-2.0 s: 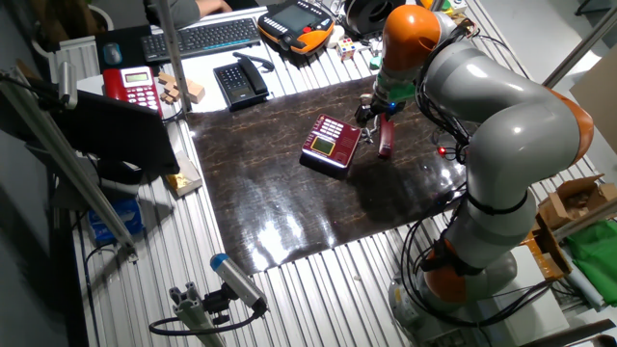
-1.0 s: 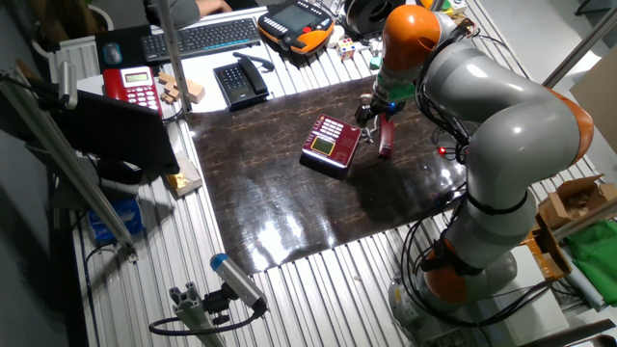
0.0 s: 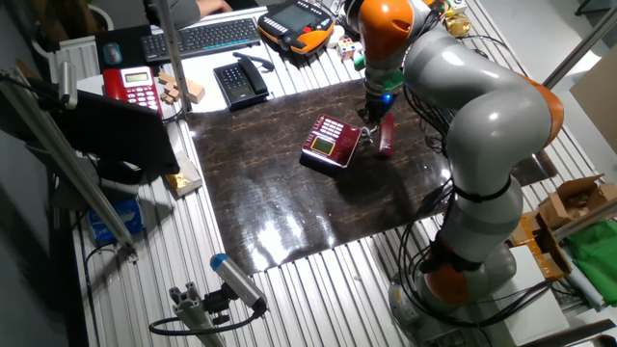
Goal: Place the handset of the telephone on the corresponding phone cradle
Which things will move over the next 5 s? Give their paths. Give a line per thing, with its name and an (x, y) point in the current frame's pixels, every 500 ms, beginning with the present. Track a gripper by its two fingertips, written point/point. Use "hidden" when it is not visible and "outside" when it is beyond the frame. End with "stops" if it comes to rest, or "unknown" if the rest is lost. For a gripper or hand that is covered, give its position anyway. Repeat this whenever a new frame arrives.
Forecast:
gripper: (371, 125)/(375, 123) (373, 124)/(373, 124) (373, 124)/(373, 124) (373, 124)/(373, 124) (373, 124)/(373, 124) (375, 123)/(375, 123) (374, 118)/(385, 116) (371, 118)/(392, 115) stops

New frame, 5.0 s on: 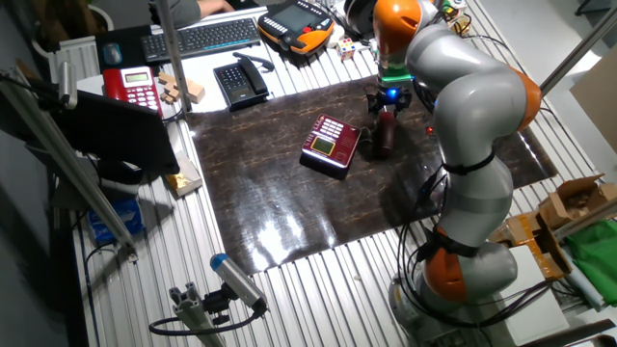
dark red telephone handset: (386, 136) (386, 136) (386, 136) (386, 136) (386, 136) (386, 136) (385, 135) (384, 132) (378, 126) (372, 128) (370, 131)
gripper: (375, 117)/(393, 115) (377, 118)/(395, 117) (374, 121)/(393, 121) (376, 127)/(396, 127) (376, 128)/(395, 129) (375, 129)/(393, 131) (376, 131)/(389, 132) (375, 128)/(388, 128) (370, 123)/(383, 124) (362, 127)/(376, 129) (361, 128)/(375, 130)

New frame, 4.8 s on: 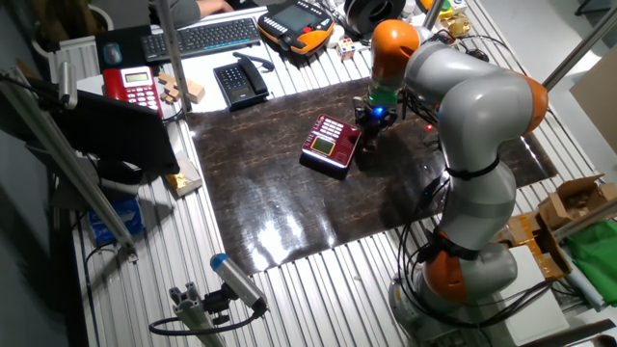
dark red telephone handset: (370, 131) (369, 131) (369, 132) (365, 131) (354, 134) (345, 138) (345, 140) stops
gripper: (361, 128)/(375, 130) (361, 129)/(375, 130) (362, 129)/(375, 130) (359, 129)/(372, 129) (346, 131)/(360, 132) (338, 136)/(351, 138) (339, 137)/(353, 139) (339, 138)/(353, 141) (339, 139)/(354, 143) (337, 136)/(357, 141) (340, 130)/(361, 134)

